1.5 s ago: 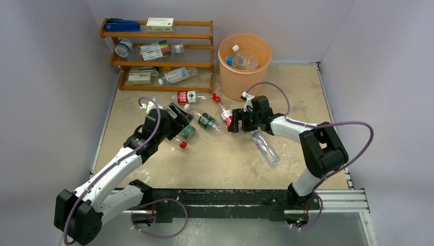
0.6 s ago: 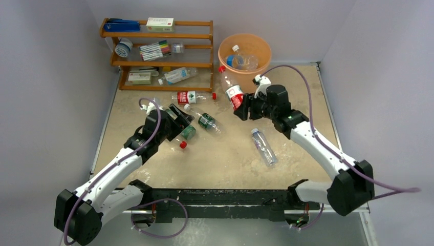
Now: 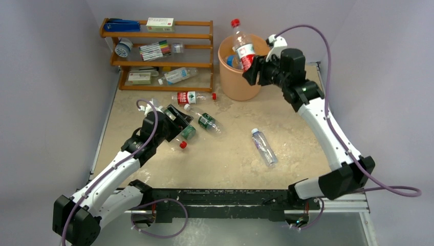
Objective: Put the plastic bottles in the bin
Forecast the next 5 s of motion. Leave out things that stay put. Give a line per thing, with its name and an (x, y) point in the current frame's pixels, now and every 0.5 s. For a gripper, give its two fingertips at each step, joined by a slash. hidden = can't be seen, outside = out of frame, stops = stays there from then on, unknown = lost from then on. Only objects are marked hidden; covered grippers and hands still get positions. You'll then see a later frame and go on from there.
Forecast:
robot's right gripper: (245, 74)/(258, 72) (260, 53)/(272, 53) (256, 51)/(268, 51) (253, 53)/(270, 54) (263, 61)/(282, 62) (261, 108)/(278, 110) (252, 123)/(268, 124) (244, 130)/(261, 131) (242, 135)/(256, 135) (241, 135)/(255, 134) (240, 139)/(255, 139)

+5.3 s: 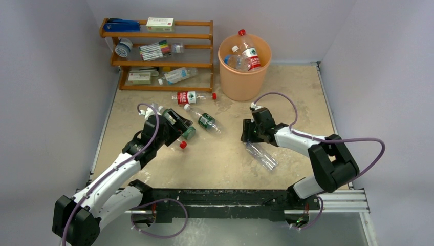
clear bottle with white cap: (260, 154) (255, 158) (256, 159) (255, 158) (250, 133) (271, 77) (279, 47) (274, 33) (263, 46) (258, 53) (256, 54)
robot's right gripper: (241, 139)/(251, 139) (241, 138)/(248, 138) (241, 140)/(249, 140) (242, 141)/(248, 141) (239, 115)/(245, 115) (269, 46)/(276, 47) (281, 15)/(288, 16) outside/(285, 0) (267, 12)/(273, 12) (241, 40)/(257, 39) (254, 32)/(274, 32)

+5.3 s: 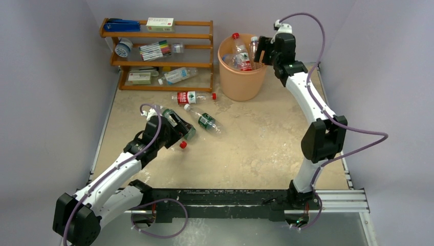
red-label bottle: (242, 54) (235, 62) (238, 65) (241, 67) stops
dark-green-label bottle: (203, 120) (203, 120) (203, 120) (203, 120) (203, 120) (203, 120) (203, 120) (201, 120) (202, 117) (216, 80) (234, 63)
orange bin: (244, 67) (239, 72) (243, 75) (248, 78) stops
robot's right gripper: (256, 54)/(272, 55) (266, 62)/(271, 63) (273, 55)/(289, 59) (283, 46)/(303, 49) (231, 87)/(247, 80) (212, 123)/(225, 115) (210, 130)/(223, 122) (207, 132)/(219, 124) (212, 134)/(221, 127) (222, 104)/(233, 97) (242, 85)/(256, 82)

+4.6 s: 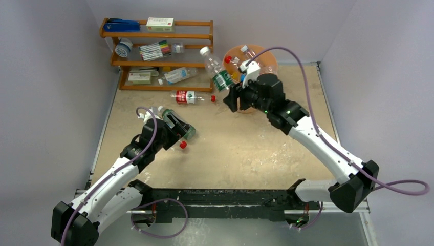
dark-green-label bottle: (218, 73) (238, 61) (256, 35) (250, 46) (247, 48) (245, 47) (246, 46) (243, 52) (241, 57) stops
robot's right gripper: (225, 99)/(237, 93) (242, 84)/(256, 81) (253, 61)/(268, 59) (251, 65)/(265, 64) (247, 70)/(260, 70) (243, 69)/(255, 70) (239, 69)/(250, 73) (235, 65)/(245, 75) (234, 64)/(246, 76) (243, 64)/(257, 73) (230, 73)/(245, 80)

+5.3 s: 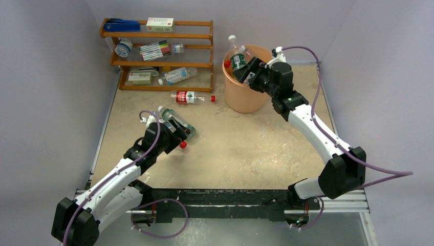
pale green tea bottle: (178, 124) (178, 124) (178, 124) (178, 124) (177, 122) (175, 121) (174, 120) (187, 93) (210, 66) (237, 44) (250, 35)
robot's left gripper: (178, 141)/(191, 131) (178, 142)/(191, 131) (169, 135)/(183, 123) (160, 134)/(174, 121) (160, 134)/(174, 121) (160, 134)/(174, 121) (161, 135)/(175, 122) (163, 136)/(177, 124) stops
robot's right gripper: (233, 72)/(248, 79) (234, 61)/(250, 64) (206, 101)/(221, 96) (190, 135)/(202, 128) (183, 140)/(195, 132) (184, 138)/(198, 129) (184, 134)/(193, 127) (193, 125)/(203, 118) (226, 77)/(240, 72) (249, 60)/(263, 58) (249, 57)/(262, 55)

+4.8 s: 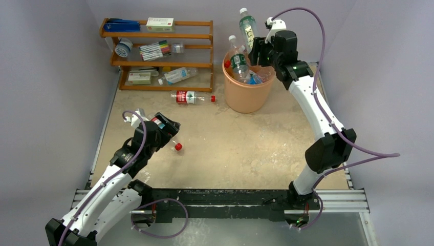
pale green tea bottle: (250, 34) (251, 38) (252, 42) (258, 53) (266, 73) stops
red-capped bottle: (165, 132) (165, 132) (165, 132) (165, 132) (165, 132) (165, 132) (165, 132) (165, 132) (180, 102) (203, 66) (237, 44)
robot's left gripper: (165, 137)/(178, 124) (165, 137)/(179, 124) (166, 137)/(180, 125) (166, 137)/(180, 125) (166, 137)/(180, 124) (164, 143)/(180, 129) (163, 148)/(178, 135) (163, 147)/(178, 134) (170, 136)/(177, 130) (198, 82)/(208, 77) (235, 55)/(246, 52)
robot's right gripper: (250, 56)/(263, 54) (248, 58)/(262, 56) (247, 58)/(263, 56) (247, 59)/(263, 57) (257, 56)/(275, 56) (288, 56)/(305, 61) (289, 72)/(303, 79) (288, 75)/(302, 81) (287, 76)/(301, 82) (289, 74)/(303, 81) (288, 78)/(302, 84)

